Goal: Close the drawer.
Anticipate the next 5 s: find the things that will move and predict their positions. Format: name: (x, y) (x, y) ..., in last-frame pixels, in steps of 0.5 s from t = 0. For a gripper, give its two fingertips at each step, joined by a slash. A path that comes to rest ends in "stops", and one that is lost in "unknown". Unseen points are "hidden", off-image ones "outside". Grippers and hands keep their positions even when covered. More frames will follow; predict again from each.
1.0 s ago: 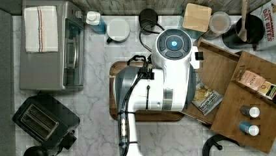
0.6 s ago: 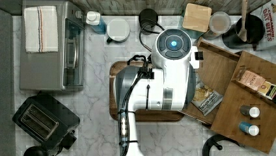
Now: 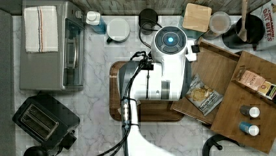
wooden drawer with black handle: (207, 82) (207, 82) (207, 82) (207, 82) (207, 82) (208, 82) (215, 85) (232, 92) (242, 97) (245, 98) (245, 98)
bag of potato chips: (202, 95) (202, 95) (202, 95) (202, 95) (202, 95) (203, 95) (210, 98) hidden hidden hidden hidden
gripper: (165, 67)/(162, 65) (167, 64)/(163, 62) (166, 61)/(163, 59) (166, 62)/(162, 61) (165, 62)/(163, 61) (173, 63)/(170, 62) (181, 67)/(178, 66) (197, 72)/(193, 71) (214, 80)/(211, 78) stops

